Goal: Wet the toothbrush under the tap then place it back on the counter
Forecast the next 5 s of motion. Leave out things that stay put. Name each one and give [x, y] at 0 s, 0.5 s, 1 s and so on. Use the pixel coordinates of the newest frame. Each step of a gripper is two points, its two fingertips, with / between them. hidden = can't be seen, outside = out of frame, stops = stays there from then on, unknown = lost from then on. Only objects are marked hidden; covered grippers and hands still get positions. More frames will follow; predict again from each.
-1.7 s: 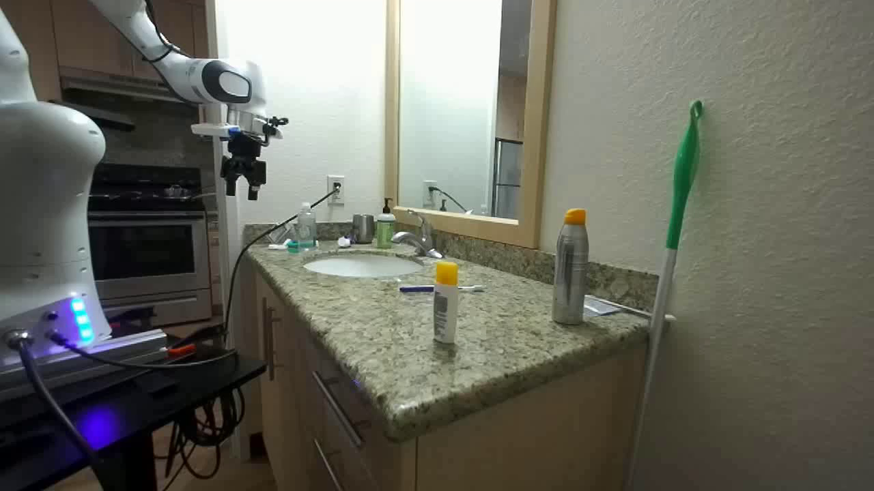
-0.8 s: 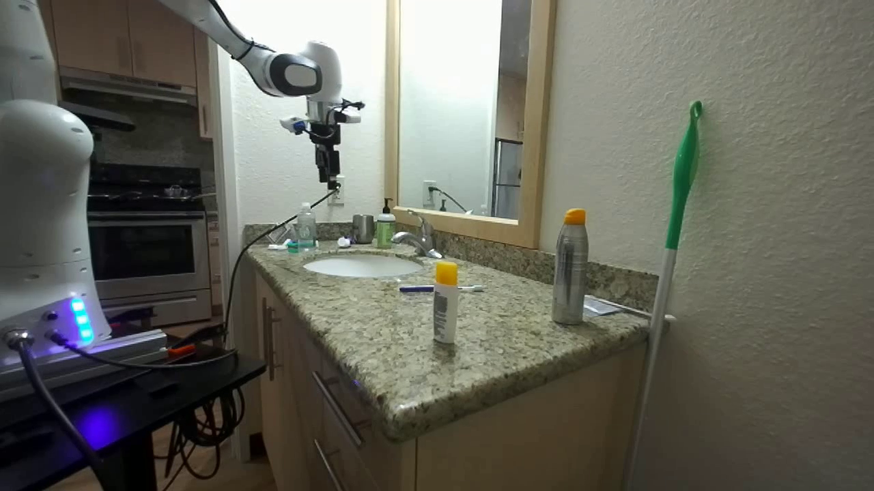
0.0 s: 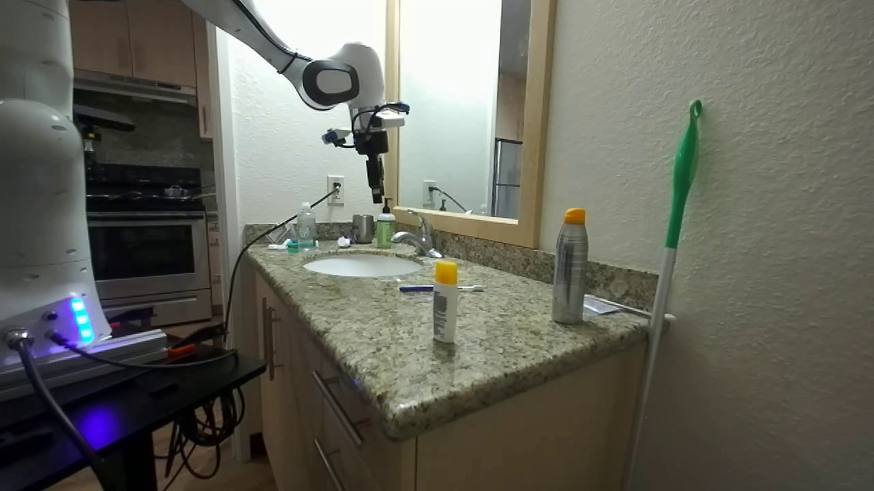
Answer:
blue and white toothbrush: [441, 289] [441, 289] [441, 289] [441, 289] [441, 289] [441, 289] [441, 289] [441, 289] [441, 289] [439, 287] [413, 260]
gripper: [379, 204]/[380, 197] [394, 213]/[392, 211] [415, 248]/[412, 245] [421, 260]/[418, 260] [422, 270]/[418, 271] [419, 275]/[418, 270] [410, 289]/[410, 284] [411, 291]/[411, 286] [419, 290]/[420, 288] [424, 290]/[424, 289] [417, 276]/[417, 276]

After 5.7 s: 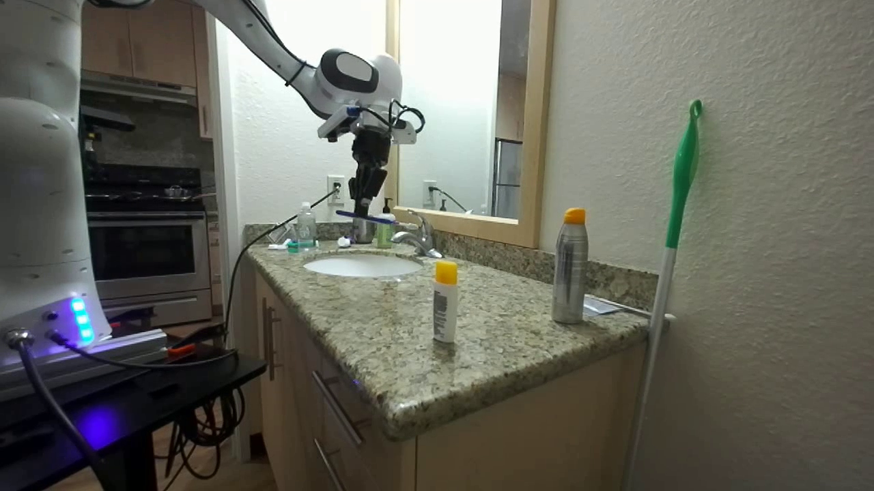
blue and white toothbrush: [374, 220] [370, 217] [341, 233] [342, 240] [353, 248] [364, 255] [371, 258] stops
gripper: [362, 219]/[360, 220] [359, 216]/[356, 216] [334, 230]/[330, 230] [335, 233]/[331, 233] [362, 249]/[359, 247] [361, 257]/[358, 256] [367, 261]/[364, 260] [364, 261]/[362, 260] [370, 262]/[367, 261] stops

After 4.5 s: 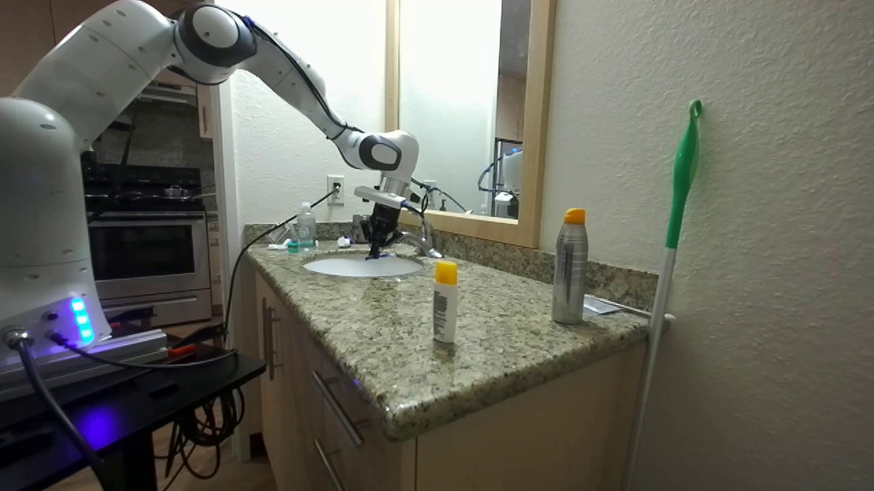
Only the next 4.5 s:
blue and white toothbrush: [378, 256] [377, 256] [377, 256] [381, 255] [391, 250] [403, 248] [419, 252] [434, 257] [448, 270] [459, 281]
gripper: [375, 260]/[372, 259] [373, 260]/[370, 259] [373, 260]/[370, 259] [373, 259]/[370, 258] [374, 259]/[371, 258] [397, 244]/[394, 244] [407, 241]/[404, 241] [421, 260]/[420, 259] [440, 288]/[439, 286] [451, 276]/[440, 271]

